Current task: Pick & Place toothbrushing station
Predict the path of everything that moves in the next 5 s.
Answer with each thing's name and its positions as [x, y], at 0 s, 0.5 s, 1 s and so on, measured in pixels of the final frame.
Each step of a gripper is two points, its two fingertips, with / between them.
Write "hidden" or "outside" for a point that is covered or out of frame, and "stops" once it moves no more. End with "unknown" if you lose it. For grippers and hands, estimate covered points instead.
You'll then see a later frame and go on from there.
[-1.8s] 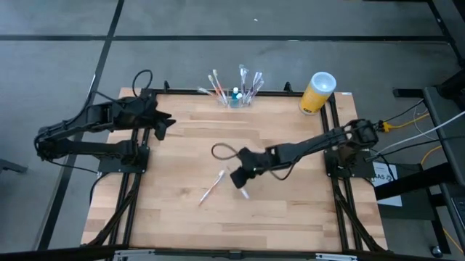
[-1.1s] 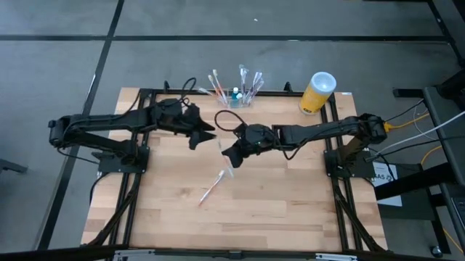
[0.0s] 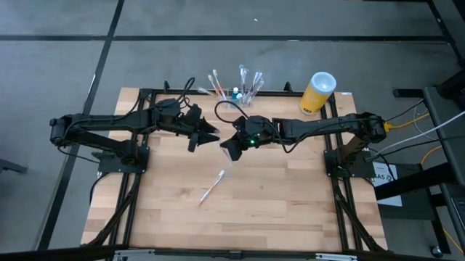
orange and white toothbrush: [224, 149] [224, 148] [221, 134] [216, 103] [219, 96] [227, 111] [235, 125] stops
robot's left gripper: [220, 132]/[219, 139] [220, 132]/[220, 132] [217, 112]/[217, 112] [211, 86]/[211, 86] [216, 75]/[216, 75] [211, 61]/[211, 61] [216, 75]/[216, 75] [215, 137]/[215, 137] [197, 186]/[197, 186] outside outside
robot's right gripper: [221, 145]/[221, 145] [220, 144]/[220, 144] [222, 133]/[224, 130] [230, 114]/[235, 111] [232, 116]/[236, 112] [232, 117]/[236, 113] [234, 119]/[238, 115] [245, 115]/[250, 111] [245, 121]/[249, 117] [244, 149]/[247, 143] [249, 150]/[252, 145]

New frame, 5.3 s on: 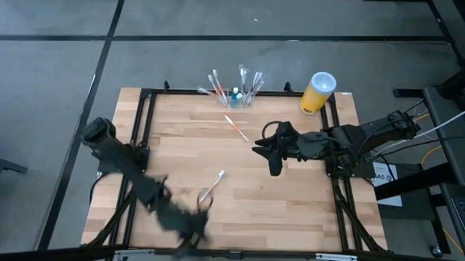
orange and white toothbrush: [237, 128] [237, 128] [237, 128] [237, 128] [237, 128] [237, 129] hidden [221, 146] stops
robot's left gripper: [211, 249]/[207, 260] [223, 149]/[225, 159] [227, 134]/[227, 142] [232, 123]/[231, 130] [239, 128]/[238, 135] [245, 129]/[243, 137] [244, 141]/[242, 148] [245, 151]/[245, 151] [239, 132]/[240, 133] [226, 134]/[229, 140] [228, 142]/[228, 143]
robot's right gripper: [252, 150]/[255, 144] [261, 152]/[265, 146] [263, 147]/[268, 142] [265, 155]/[270, 152] [266, 156]/[271, 153] [266, 161]/[271, 158] [270, 166]/[274, 164] [274, 171]/[278, 168] [276, 171]/[280, 167] [278, 173]/[282, 170] [281, 175]/[283, 171]

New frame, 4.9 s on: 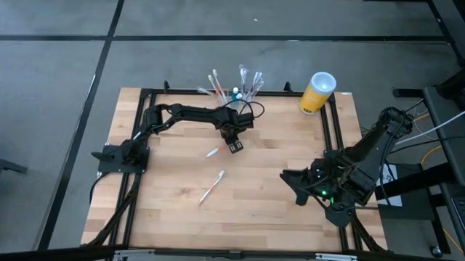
orange and white toothbrush: [221, 147] [217, 151] [216, 153] [216, 154] [218, 152] [220, 151] [227, 99] [226, 86] [226, 87] [232, 97] [242, 125]
robot's left gripper: [227, 139]/[228, 142] [223, 146]/[223, 146] [219, 144]/[221, 148] [225, 143]/[228, 148] [221, 146]/[224, 150] [231, 144]/[231, 144] [234, 90]/[234, 90] [220, 66]/[220, 66] [223, 70]/[224, 70] [225, 84]/[225, 84] [224, 96]/[225, 97]

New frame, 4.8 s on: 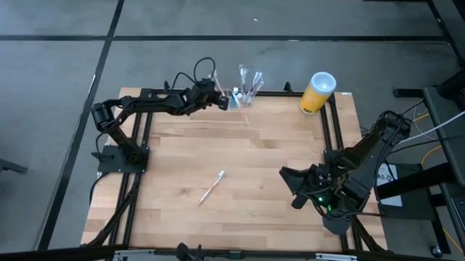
orange and white toothbrush: [240, 107] [245, 143] stops
white toothbrush with orange trim: [211, 188] [211, 188] [211, 188] [212, 188] [214, 188] [216, 188] [225, 172] [229, 140] [227, 106] [226, 85] [225, 84]
robot's left gripper: [221, 93]/[221, 93] [232, 123]/[233, 125] [235, 147]/[238, 149] [212, 159]/[213, 163] [214, 186]/[217, 190] [218, 180]/[221, 184] [232, 167]/[232, 167] [234, 120]/[234, 120] [225, 77]/[225, 77] [228, 76]/[228, 76] [227, 71]/[227, 71]
robot's right gripper: [280, 171]/[282, 168] [281, 174]/[283, 171] [281, 175]/[283, 171] [272, 190]/[274, 186] [271, 186]/[273, 181] [272, 191]/[274, 187] [277, 189]/[279, 185] [277, 185]/[279, 181] [276, 182]/[279, 178] [275, 177]/[278, 174] [276, 176]/[278, 173]

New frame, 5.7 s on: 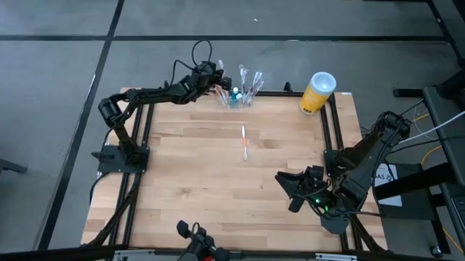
orange and white toothbrush: [245, 143] [245, 143] [245, 143] [245, 143] [245, 143] [245, 143] [245, 143] hidden hidden [232, 154] [232, 154]
robot's left gripper: [223, 70]/[223, 70] [222, 70]/[222, 70] [224, 88]/[224, 88] [222, 91]/[224, 91] [215, 102]/[222, 106] [208, 133]/[214, 138] [192, 141]/[199, 145] [190, 143]/[197, 147] [190, 141]/[197, 145] [190, 142]/[197, 146] [187, 149]/[194, 153]
robot's right gripper: [276, 176]/[278, 173] [276, 176]/[278, 172] [276, 176]/[278, 172] [277, 178]/[279, 174] [277, 180]/[280, 176] [270, 175]/[274, 172] [247, 157]/[252, 155] [246, 152]/[251, 150] [244, 157]/[248, 155] [213, 149]/[216, 149] [237, 145]/[241, 142]

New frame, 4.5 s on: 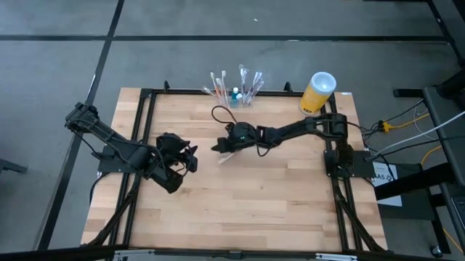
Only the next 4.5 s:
robot's left gripper: [190, 142]/[197, 146] [187, 149]/[194, 153] [187, 152]/[193, 155] [187, 153]/[193, 157] [186, 158]/[191, 162] [185, 158]/[191, 163] [185, 160]/[191, 164] [185, 160]/[191, 164] [182, 162]/[188, 165] [197, 158]/[202, 161]
robot's right gripper: [213, 149]/[216, 149] [237, 145]/[241, 142] [248, 140]/[251, 138] [243, 153]/[247, 150] [243, 149]/[244, 144] [244, 146]/[244, 141] [244, 150]/[244, 145] [242, 157]/[242, 156] [238, 185]/[238, 184] [241, 165]/[241, 164]

